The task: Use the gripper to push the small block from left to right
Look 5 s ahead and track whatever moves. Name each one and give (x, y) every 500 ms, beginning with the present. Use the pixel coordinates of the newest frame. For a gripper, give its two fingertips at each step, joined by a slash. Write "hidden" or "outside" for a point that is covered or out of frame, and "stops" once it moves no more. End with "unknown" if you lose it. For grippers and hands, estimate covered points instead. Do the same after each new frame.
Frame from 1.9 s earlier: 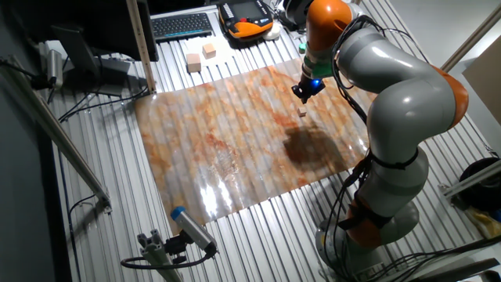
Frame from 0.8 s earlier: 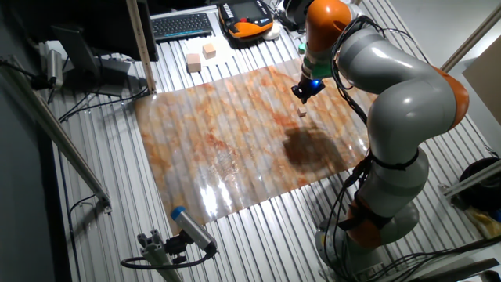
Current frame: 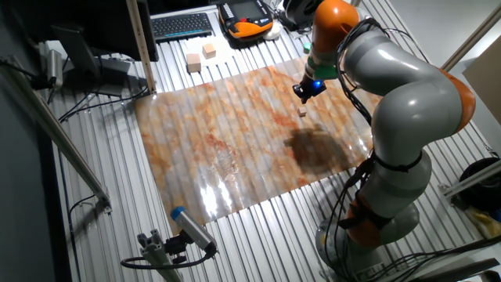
gripper: (302, 101)/(302, 101) (302, 101)/(302, 101) (302, 101)/(302, 101) (302, 101)/(302, 101) (306, 92)/(306, 92) (303, 86)/(303, 86) (304, 90)/(304, 90) (306, 99)/(306, 99) (309, 102)/(309, 102) (315, 103)/(315, 103) (314, 104)/(314, 104)

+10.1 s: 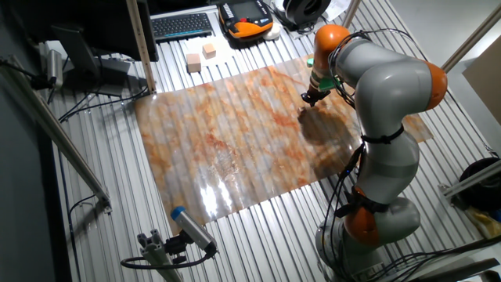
gripper: (310, 104)/(310, 104) (310, 104)/(310, 104) (309, 104)/(309, 104) (309, 106)/(309, 106) (308, 107)/(308, 107) (306, 108)/(306, 108) (304, 108)/(304, 108) (303, 109)/(303, 109) (301, 109)/(301, 109) (299, 110)/(299, 110) (297, 111)/(297, 111)

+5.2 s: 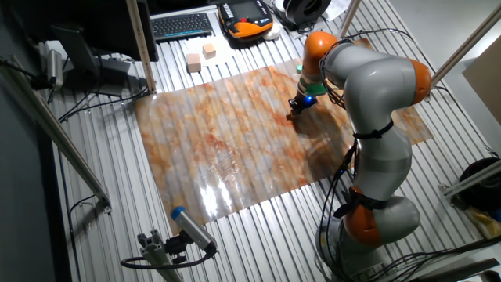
small wooden block: (292, 114) (289, 115) (287, 115) (284, 116) (281, 117) (279, 117) (276, 117) (273, 119) (269, 120) (265, 120) (261, 121)
gripper: (297, 112)/(297, 112) (295, 114)/(295, 114) (293, 115)/(293, 115) (290, 115)/(290, 115) (287, 115)/(287, 115) (285, 116)/(285, 116) (283, 116)/(283, 116) (279, 117)/(279, 117) (276, 119)/(276, 119) (273, 119)/(273, 119) (268, 120)/(268, 120)

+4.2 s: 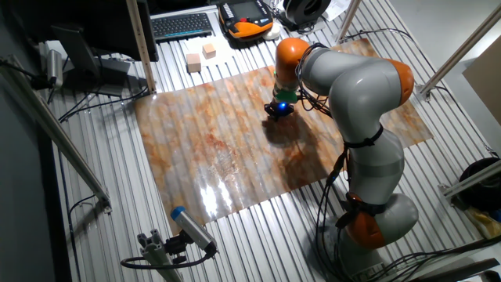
small wooden block: (268, 120) (263, 121) (259, 121) (254, 122) (250, 122) (247, 121) stops
gripper: (275, 119)/(275, 119) (271, 120)/(271, 120) (267, 120)/(267, 120) (263, 121)/(263, 121) (258, 121)/(258, 121) (254, 122)/(254, 122) (249, 122)/(249, 122) (248, 122)/(248, 122) (251, 119)/(251, 119) (262, 111)/(262, 111) (275, 105)/(275, 105)

